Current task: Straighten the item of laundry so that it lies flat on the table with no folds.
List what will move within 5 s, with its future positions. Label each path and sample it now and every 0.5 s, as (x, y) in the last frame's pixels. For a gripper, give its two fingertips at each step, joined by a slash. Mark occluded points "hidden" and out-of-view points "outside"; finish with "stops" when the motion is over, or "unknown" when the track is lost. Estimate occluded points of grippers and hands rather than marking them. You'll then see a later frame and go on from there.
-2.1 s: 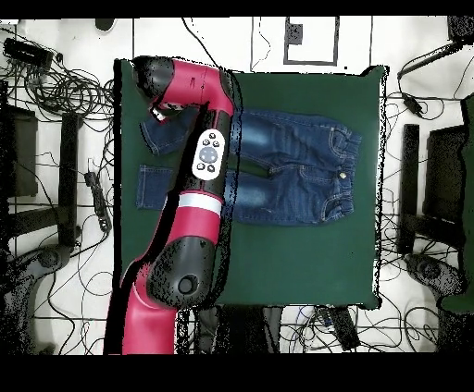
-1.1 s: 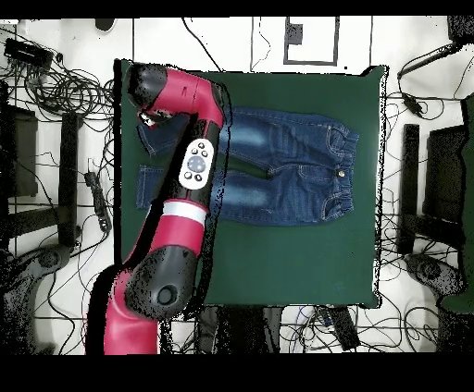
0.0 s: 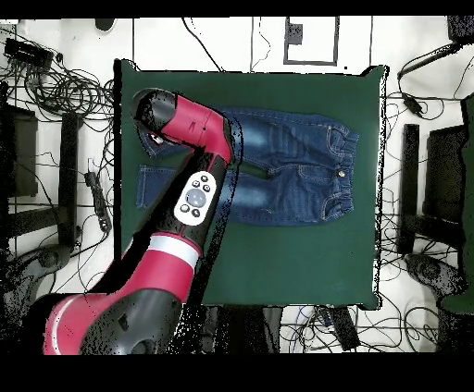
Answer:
gripper: (173, 137)/(173, 137) (179, 140)/(179, 140) (177, 146)/(177, 146) (174, 149)/(174, 149) (174, 147)/(174, 147) (170, 143)/(170, 143) (162, 132)/(162, 132) (159, 129)/(159, 129) (162, 136)/(162, 136) (172, 149)/(172, 149) (194, 164)/(194, 164)

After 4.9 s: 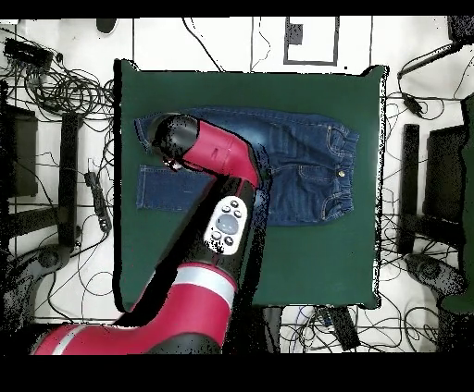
gripper: (189, 161)/(189, 161) (228, 178)/(228, 178) (244, 193)/(244, 193) (252, 196)/(252, 196) (291, 206)/(291, 206) (312, 218)/(312, 218) (306, 215)/(306, 215) (303, 208)/(303, 208) (316, 206)/(316, 206) (334, 201)/(334, 201) (338, 190)/(338, 190)

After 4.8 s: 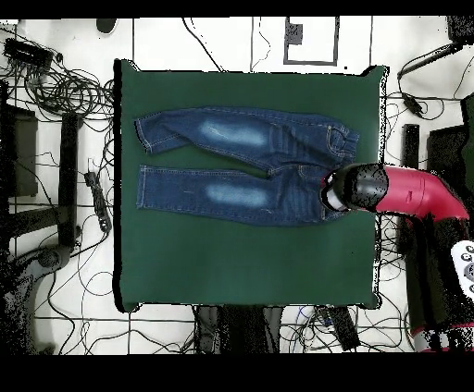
gripper: (338, 193)/(338, 193) (335, 184)/(335, 184) (326, 176)/(326, 176) (314, 177)/(314, 177) (310, 178)/(310, 178) (311, 179)/(311, 179) (326, 190)/(326, 190) (354, 200)/(354, 200) (353, 198)/(353, 198) (341, 200)/(341, 200) (331, 194)/(331, 194)

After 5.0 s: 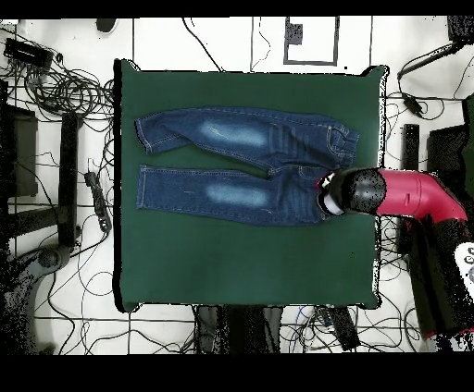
gripper: (330, 192)/(330, 192) (317, 184)/(317, 184) (304, 183)/(304, 183) (304, 187)/(304, 187) (305, 187)/(305, 187) (305, 187)/(305, 187) (306, 187)/(306, 187) (308, 188)/(308, 188) (313, 191)/(313, 191) (325, 203)/(325, 203) (342, 212)/(342, 212)

